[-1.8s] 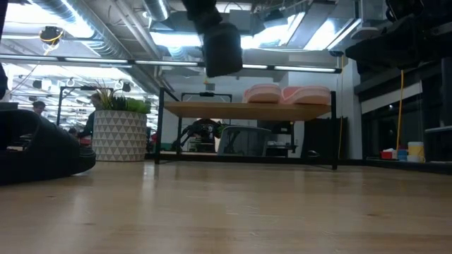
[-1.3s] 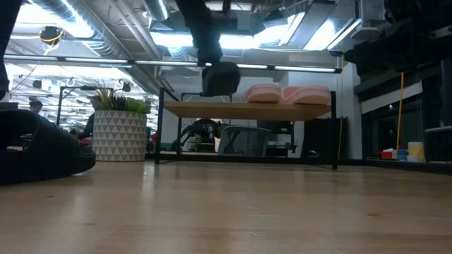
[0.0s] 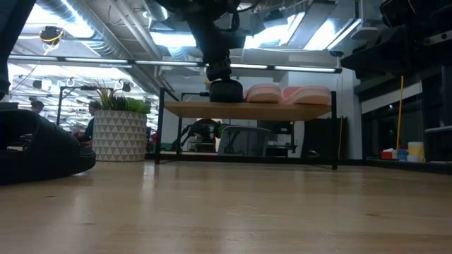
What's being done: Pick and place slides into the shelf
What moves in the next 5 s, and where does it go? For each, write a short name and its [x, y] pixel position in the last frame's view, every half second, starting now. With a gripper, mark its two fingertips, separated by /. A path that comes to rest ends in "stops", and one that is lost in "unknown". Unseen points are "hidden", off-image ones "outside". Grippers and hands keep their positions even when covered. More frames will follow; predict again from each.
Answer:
robot's left gripper: [227, 77]/[227, 77] [229, 77]/[229, 77] [231, 75]/[232, 77] [230, 61]/[231, 64] [228, 37]/[228, 40] [212, 28]/[211, 30] [188, 4]/[187, 4] outside outside outside outside
robot's right gripper: [340, 60]/[339, 61] [340, 61]/[339, 61] [340, 61]/[339, 61] [340, 61]/[339, 62] [341, 62]/[339, 63] [340, 60]/[339, 60] [340, 57]/[338, 58] [340, 57]/[338, 57] [338, 50]/[337, 51] [338, 45]/[336, 46] [338, 45]/[336, 46]

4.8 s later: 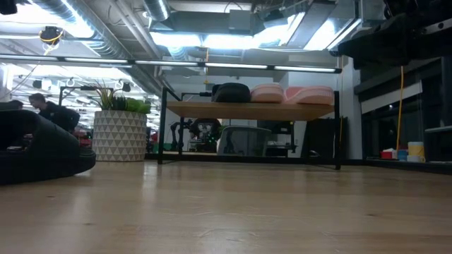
robot's left gripper: [6, 18]/outside [3, 14]/outside [10, 14]/[0, 8] [12, 15]/outside [15, 16]/outside [14, 14]/outside [14, 14]/outside [14, 22]/outside outside outside [10, 125]/outside

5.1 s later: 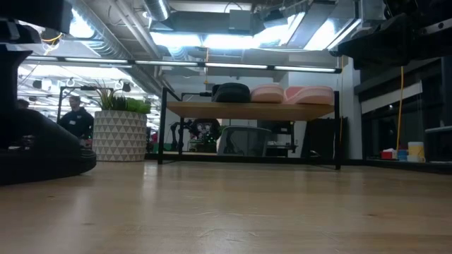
black slide sandal: [35, 150] [37, 149] [42, 135] [84, 68] [164, 27] [186, 38] [191, 55] [193, 65] [193, 75] [194, 82] [195, 88]
robot's left gripper: [14, 125]/outside [10, 127]/[4, 131] [7, 128]/[7, 129] [95, 53]/[95, 53] [174, 8]/[174, 8] [185, 26]/[185, 26] [184, 41]/[184, 41] [188, 53]/[188, 53] [189, 62]/[189, 62] [186, 70]/[186, 70] [190, 76]/[190, 76]

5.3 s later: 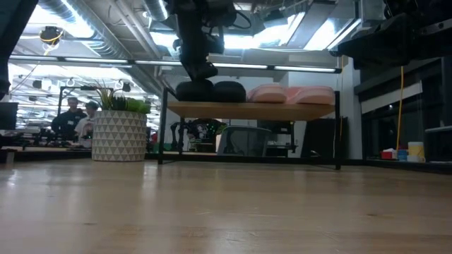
robot's left gripper: [194, 80]/[194, 80] [199, 81]/[199, 82] [203, 77]/[205, 82] [214, 52]/[216, 58] [195, 8]/[197, 10] [195, 3]/[195, 3] outside outside [126, 34]/[126, 34] [118, 43]/[118, 43] [116, 64]/[115, 64]
robot's right gripper: [338, 45]/[336, 46] [338, 47]/[336, 47] [338, 47]/[336, 47] [338, 47]/[336, 47] [339, 37]/[337, 38] outside outside outside outside [422, 14]/[414, 17] [422, 29]/[415, 32]

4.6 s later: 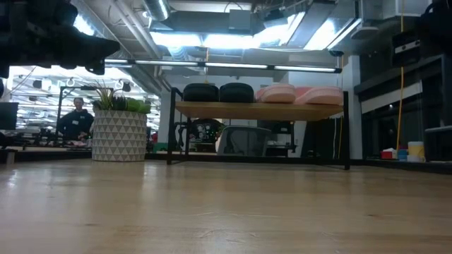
robot's left gripper: [117, 45]/[117, 45] [115, 65]/[115, 65] stops
robot's right gripper: [422, 17]/[415, 20] [423, 34]/[415, 36] [414, 17]/[408, 20] [414, 22]/[408, 24] [384, 29]/[380, 31] [366, 52]/[363, 53] [360, 57]/[357, 58] stops

